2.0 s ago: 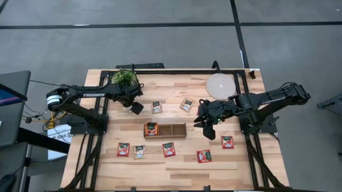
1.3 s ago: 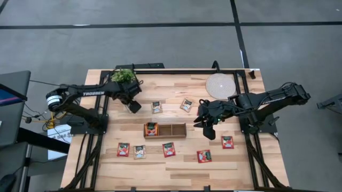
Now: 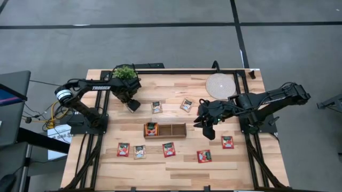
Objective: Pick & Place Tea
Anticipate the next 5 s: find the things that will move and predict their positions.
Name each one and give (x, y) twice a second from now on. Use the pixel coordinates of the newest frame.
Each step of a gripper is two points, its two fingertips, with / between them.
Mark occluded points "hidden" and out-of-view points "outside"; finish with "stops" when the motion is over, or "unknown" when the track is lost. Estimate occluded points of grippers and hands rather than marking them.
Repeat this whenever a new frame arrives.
robot's left gripper: (127, 102)/(132, 106) (129, 103)/(132, 106) (131, 105)/(132, 106) (133, 108)/(133, 108) (134, 108)/(134, 108) (133, 103)/(134, 104) (131, 103)/(133, 106) (130, 106)/(133, 109) (131, 107)/(133, 108) stops

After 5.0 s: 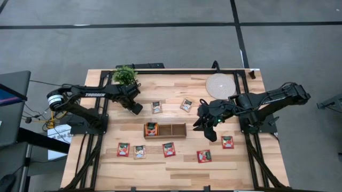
beige tea packet: (133, 109) (136, 105) (156, 109) hidden hidden hidden hidden hidden hidden hidden hidden
robot's left gripper: (133, 107)/(133, 107) (133, 105)/(133, 105) (155, 103)/(155, 103) (165, 115)/(165, 115) (167, 119)/(167, 119) (167, 123)/(167, 123) (165, 125)/(165, 125) (165, 124)/(165, 124) (165, 122)/(165, 122) (165, 121)/(165, 123) (165, 116)/(166, 118)
robot's right gripper: (193, 130)/(193, 126) (193, 130)/(193, 126) (193, 129)/(193, 126) (193, 130)/(193, 126) (194, 130)/(193, 127) (195, 135)/(195, 132) stops

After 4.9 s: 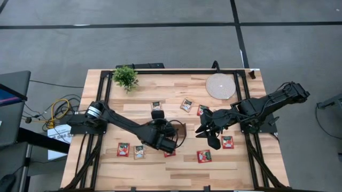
robot's left gripper: (166, 119)/(166, 121) (156, 94)/(157, 96) (155, 96)/(156, 97) (157, 97)/(158, 100) (156, 100)/(157, 103) (156, 101)/(157, 104) (156, 102)/(157, 104) (155, 99)/(155, 99) (159, 108)/(159, 108) (162, 123)/(162, 123) (167, 123)/(167, 123)

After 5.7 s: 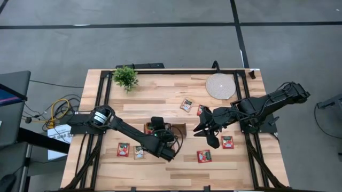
robot's left gripper: (164, 123)/(164, 123) (165, 122)/(165, 122) (165, 122)/(165, 122) (165, 121)/(165, 122) (165, 120)/(165, 123) (157, 128)/(158, 133) (143, 148)/(144, 153) (137, 148)/(138, 151) (135, 147)/(136, 149) (137, 146)/(138, 148) (138, 145)/(139, 150)

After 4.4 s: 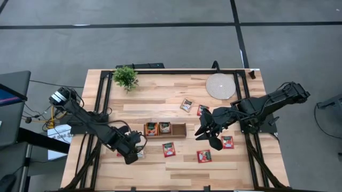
robot's left gripper: (135, 145)/(135, 147) (138, 145)/(139, 149) (136, 146)/(136, 151) (136, 149)/(136, 152) (135, 150)/(136, 153) (135, 147)/(137, 152) (135, 148)/(136, 152) (134, 147)/(135, 150) (136, 148)/(136, 148) (135, 149)/(135, 149) (158, 132)/(158, 132)

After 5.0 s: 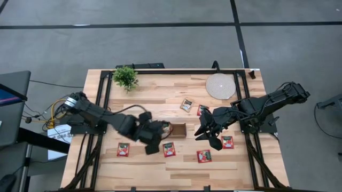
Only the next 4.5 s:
robot's left gripper: (158, 132)/(158, 132) (163, 127)/(163, 127) (161, 126)/(161, 126) (162, 128)/(162, 128) (163, 125)/(163, 125) (163, 123)/(163, 127) (144, 107)/(145, 112) (131, 108)/(133, 113) (127, 114)/(129, 118) (127, 113)/(129, 117)
robot's right gripper: (196, 140)/(195, 136) (196, 140)/(195, 136) (196, 140)/(195, 136) (196, 140)/(195, 136) (196, 140)/(195, 136) (196, 140)/(195, 136) (191, 118)/(192, 114) (189, 104)/(191, 101) (184, 103)/(187, 100) (189, 103)/(192, 100)

